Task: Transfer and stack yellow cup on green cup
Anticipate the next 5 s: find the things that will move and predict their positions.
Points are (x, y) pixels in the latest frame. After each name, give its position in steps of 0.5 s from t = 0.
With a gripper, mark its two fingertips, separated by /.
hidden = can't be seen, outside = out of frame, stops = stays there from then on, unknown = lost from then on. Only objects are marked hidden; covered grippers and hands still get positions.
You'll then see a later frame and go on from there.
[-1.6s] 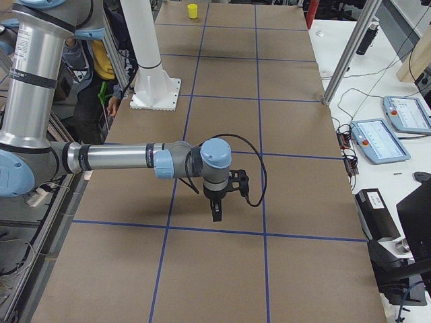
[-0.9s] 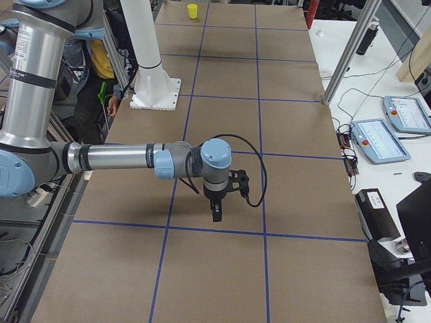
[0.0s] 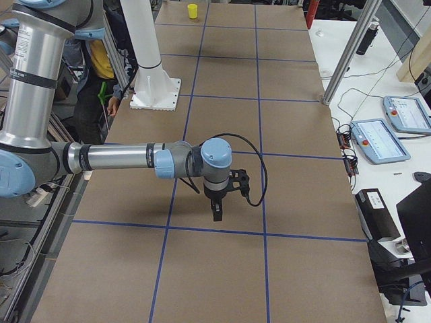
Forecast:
robot's left gripper: outside outside outside outside outside outside outside outside outside (200, 3)/outside (198, 8)/(206, 4)
robot's right gripper: (214, 196)/(217, 218) (214, 197)/(216, 219) (212, 198)/(214, 220) (210, 200)/(211, 223) (208, 202)/(210, 225) (208, 203)/(209, 225) (209, 203)/(210, 225) (210, 202)/(211, 224) stops

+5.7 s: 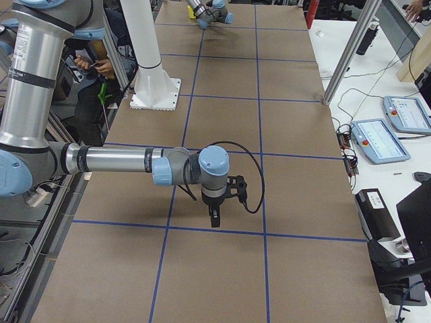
robot's left gripper: (194, 15)/(201, 11) (189, 15)/(196, 12) (187, 13)/(194, 9) (186, 12)/(193, 8) (186, 12)/(193, 9) (186, 12)/(191, 10) (184, 6)/(189, 5) outside outside outside outside
robot's right gripper: (212, 202)/(215, 224) (212, 201)/(215, 223) (212, 201)/(215, 223) (212, 201)/(215, 223) (212, 201)/(215, 223) (212, 201)/(215, 223) (212, 201)/(215, 223) (215, 200)/(218, 222) (218, 198)/(221, 219) (222, 194)/(226, 216) (228, 189)/(234, 211)

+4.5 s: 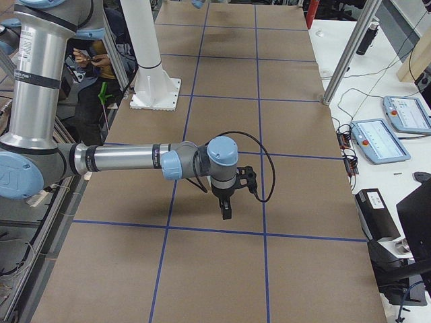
robot's left gripper: outside outside outside outside outside outside outside outside/(269, 1) (265, 15)/(255, 15) (248, 41)/(237, 41) (246, 57)/(234, 57)
robot's right gripper: (222, 195)/(226, 216) (228, 190)/(233, 211) (233, 185)/(239, 206) (236, 184)/(242, 205) (236, 184)/(242, 205) (236, 184)/(242, 205) (237, 184)/(243, 205) (239, 183)/(246, 204) (240, 173)/(246, 194) (251, 147)/(255, 168) (257, 105)/(257, 125)

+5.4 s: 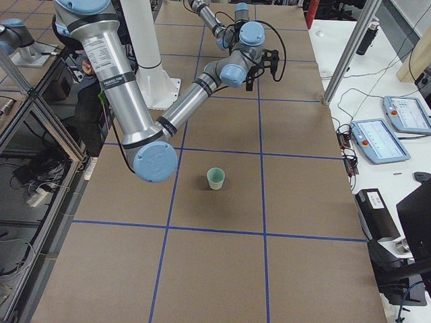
yellow cup: hidden hidden (240, 63) (240, 63) (239, 63) (238, 63) (238, 64) (237, 65) (239, 69) (246, 77) (262, 94)
robot's right gripper: (252, 73)/(251, 91) (239, 58)/(239, 75) (237, 59)/(237, 74) (239, 58)/(239, 74) (239, 59)/(239, 74) (238, 60)/(238, 74) (237, 65)/(237, 72) (237, 68)/(237, 69) (236, 72)/(236, 73) (244, 79)/(244, 80) (262, 93)/(262, 94)

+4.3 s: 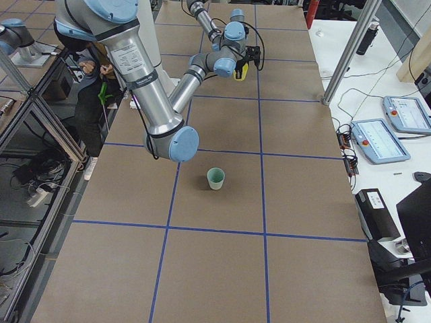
yellow cup: (240, 71) (257, 88) (272, 105) (277, 121) (270, 131) (263, 142) (256, 151) (247, 151) (237, 152) (219, 164) (217, 169)
robot's left gripper: (247, 68)/(231, 68) (249, 67)/(233, 68) (255, 67)/(239, 69) (269, 65)/(256, 69) (283, 50)/(274, 57) (285, 35)/(278, 44) (281, 14)/(276, 24) (269, 3)/(266, 12) (256, 1)/(254, 8) outside/(248, 5) outside/(246, 5)
robot's right gripper: (239, 76)/(239, 77) (257, 88)/(257, 88) (272, 110)/(272, 110) (278, 127)/(278, 127) (272, 147)/(272, 148) (261, 155)/(262, 156) (257, 157)/(257, 158) (254, 156)/(255, 157) (239, 158)/(239, 159) (219, 168)/(219, 169) (216, 173)/(216, 174)

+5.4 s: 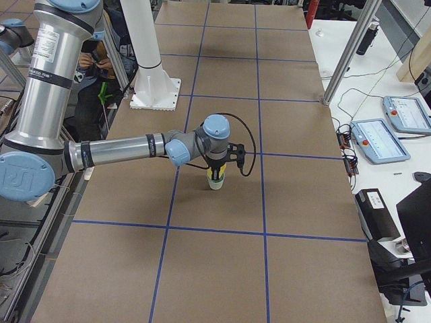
robot's left gripper: outside/(246, 5) outside/(246, 5) outside/(246, 5) outside/(246, 5) outside/(246, 5) outside/(246, 5) outside/(245, 5) outside/(245, 2) outside stops
robot's right gripper: (216, 175)/(216, 176) (217, 175)/(217, 176) (219, 166)/(219, 180) (225, 168)/(225, 188) (225, 195)/(227, 216) (226, 201)/(229, 224) stops

